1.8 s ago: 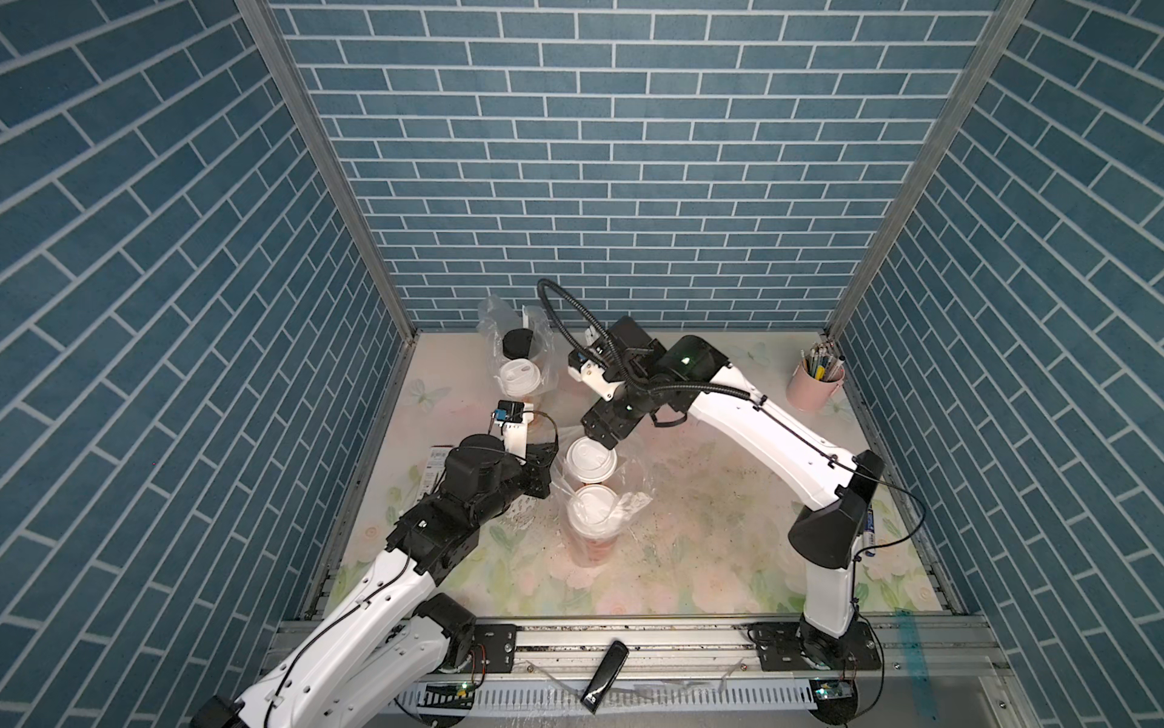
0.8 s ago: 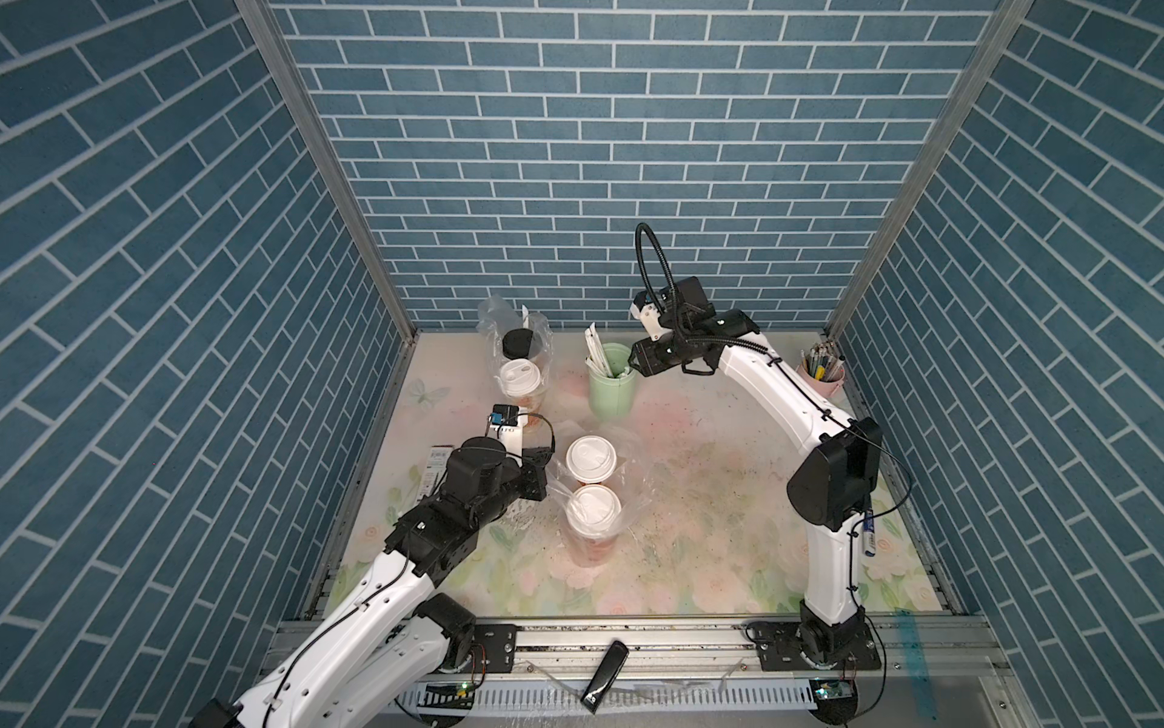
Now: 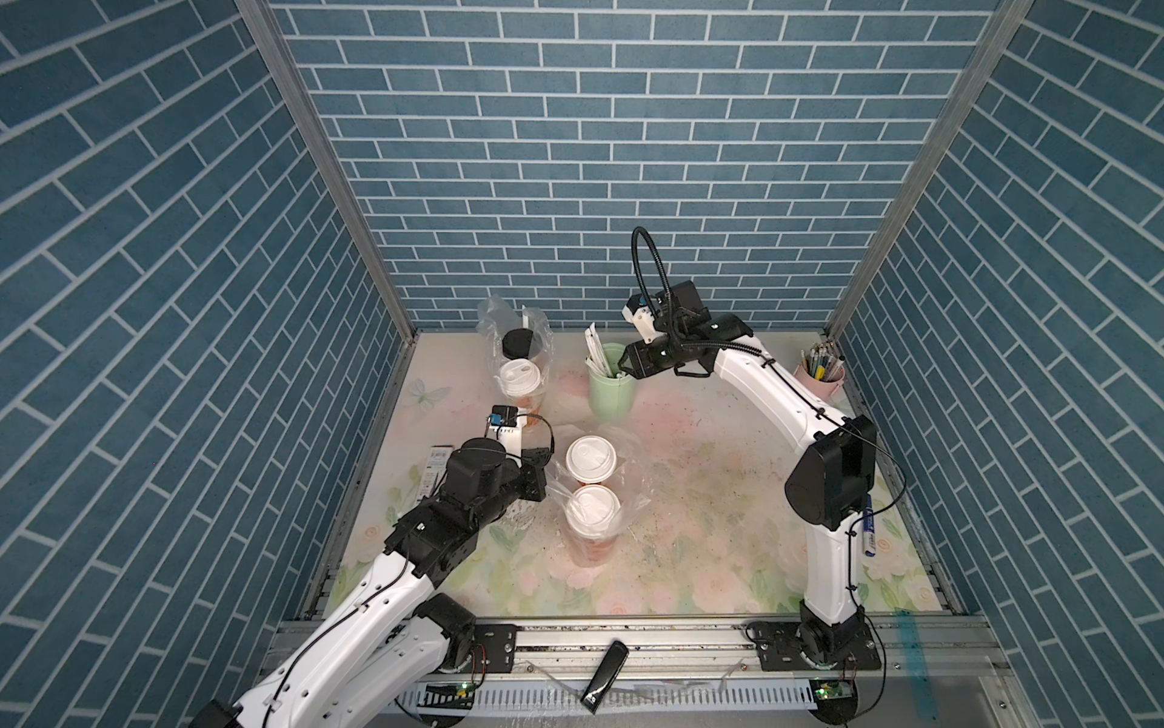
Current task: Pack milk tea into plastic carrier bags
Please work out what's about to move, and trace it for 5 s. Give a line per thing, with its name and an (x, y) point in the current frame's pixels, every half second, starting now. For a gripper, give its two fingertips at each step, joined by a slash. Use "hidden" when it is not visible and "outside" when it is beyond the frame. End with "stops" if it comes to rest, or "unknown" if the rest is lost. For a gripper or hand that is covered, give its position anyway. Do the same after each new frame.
white wrapped straw: (606, 375) (606, 375) (606, 375) (606, 373) (610, 370) (623, 374) (626, 407) (612, 483) (608, 506) (606, 514) (600, 518)
robot's right gripper: (619, 366)/(635, 360) (622, 371)/(634, 366) (624, 362)/(629, 361) (624, 368)/(628, 366) (633, 359)/(633, 358) (647, 338)/(648, 337) (657, 409)/(657, 408) (634, 471)/(634, 470) (627, 478)/(628, 477) (619, 488)/(620, 487) (597, 500)/(603, 490)

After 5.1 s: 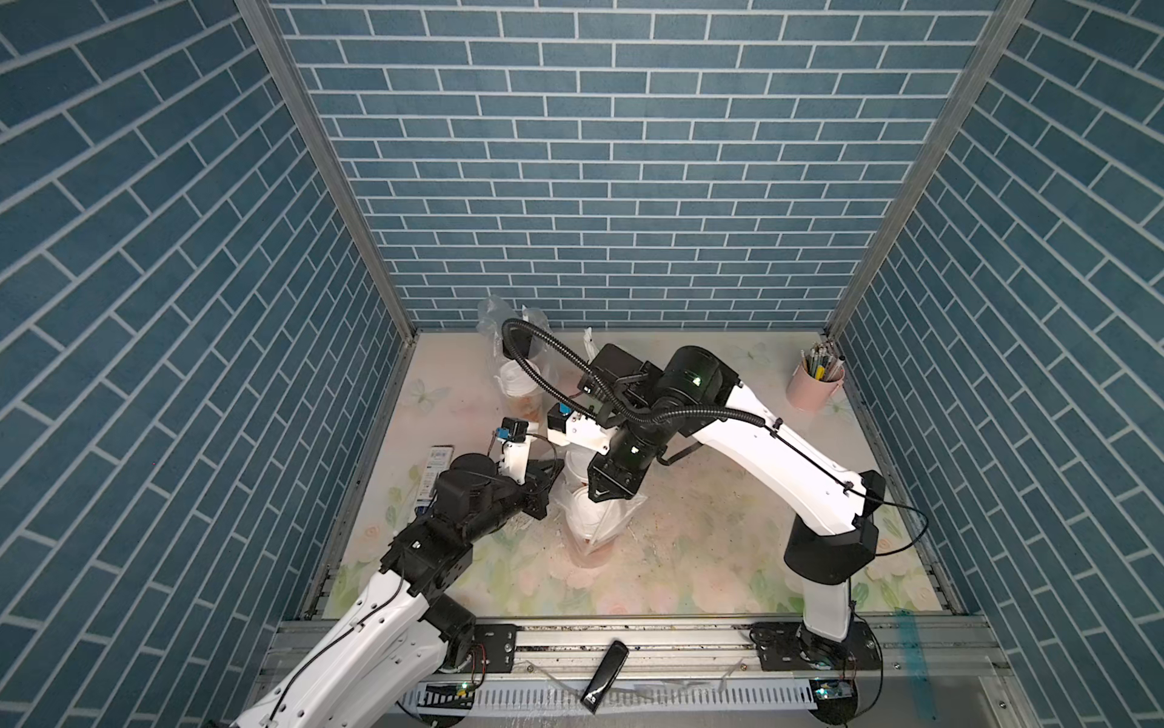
white wrapped straw: (598, 519) (591, 524) (587, 541) stops
white wrapped straw: hidden hidden (602, 368) (602, 368) (602, 368) (602, 368) (602, 368) (602, 368) (610, 370) (619, 373) (628, 376)
robot's right gripper: (593, 499)/(598, 491) (564, 501)/(568, 495) (560, 531)/(573, 510) (581, 517)/(593, 495) (634, 395)/(653, 383) (635, 383)/(661, 374) (623, 368)/(639, 362) (628, 369)/(633, 368) (630, 371)/(631, 371) (643, 335)/(644, 335) (664, 360)/(664, 360)

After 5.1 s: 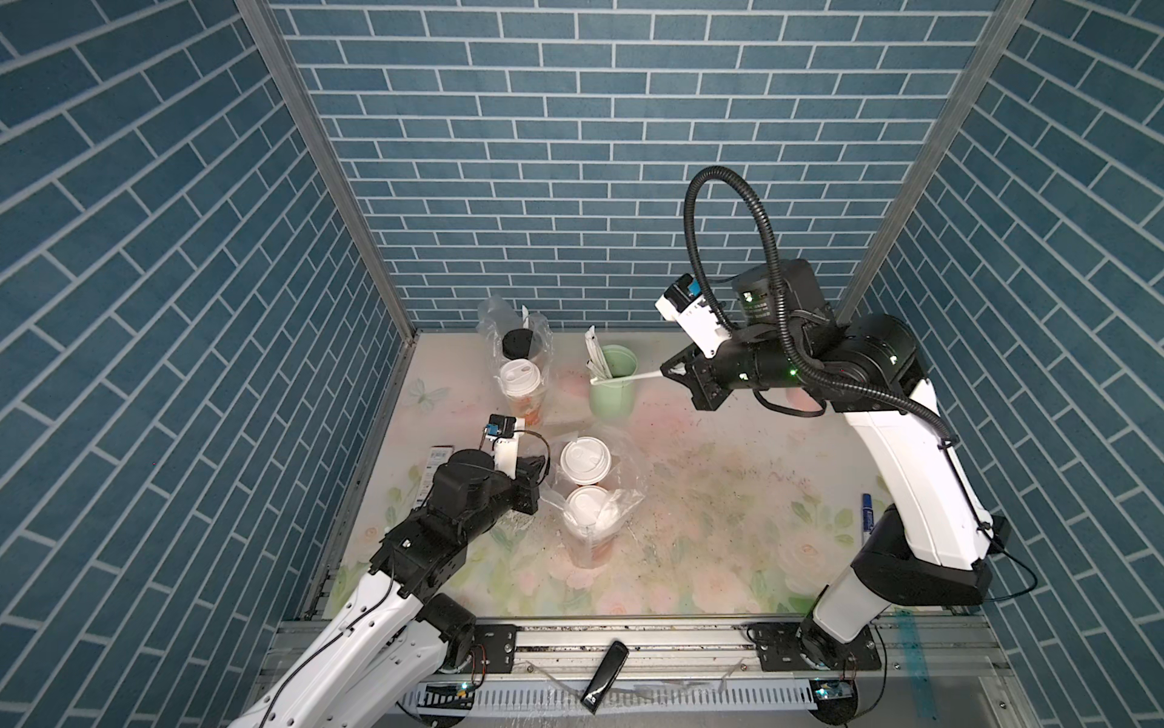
white wrapped straw: (629, 377) (615, 430) (604, 440) (586, 428) (584, 420) (586, 431) (587, 437) (586, 430) (582, 429) stops
robot's right gripper: (664, 369)/(665, 368) (643, 414)/(644, 413) (630, 423)/(630, 422) (613, 409)/(614, 408) (610, 401)/(611, 401) (610, 410)/(611, 410) (601, 419)/(604, 417) (583, 407)/(591, 399) (577, 406)/(580, 404) (575, 411)/(589, 399) (579, 387)/(596, 377)

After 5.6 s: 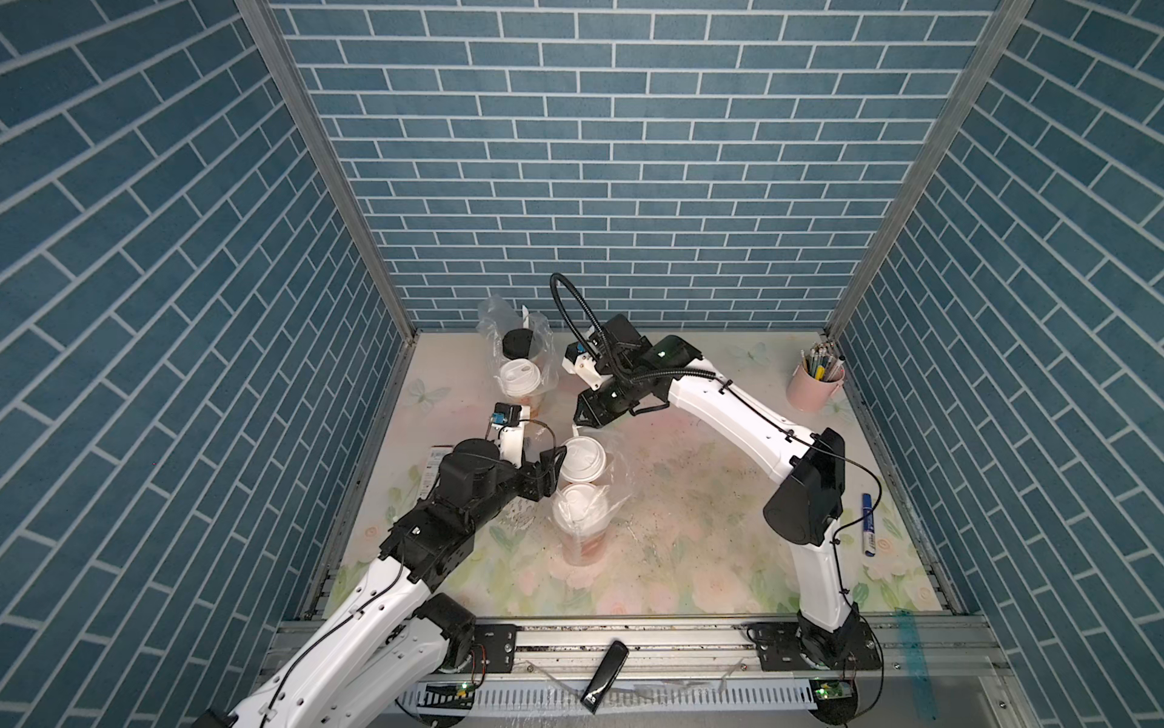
robot's left gripper: (531, 440)/(566, 449) (520, 430)/(567, 442) (460, 396)/(519, 400) (413, 452)/(462, 434) (428, 440)/(475, 428) (442, 426)/(488, 420) stops
robot's right gripper: (576, 421)/(585, 416) (580, 402)/(607, 385) (745, 378)/(795, 375) (785, 437)/(832, 447) (780, 429)/(825, 438) stops

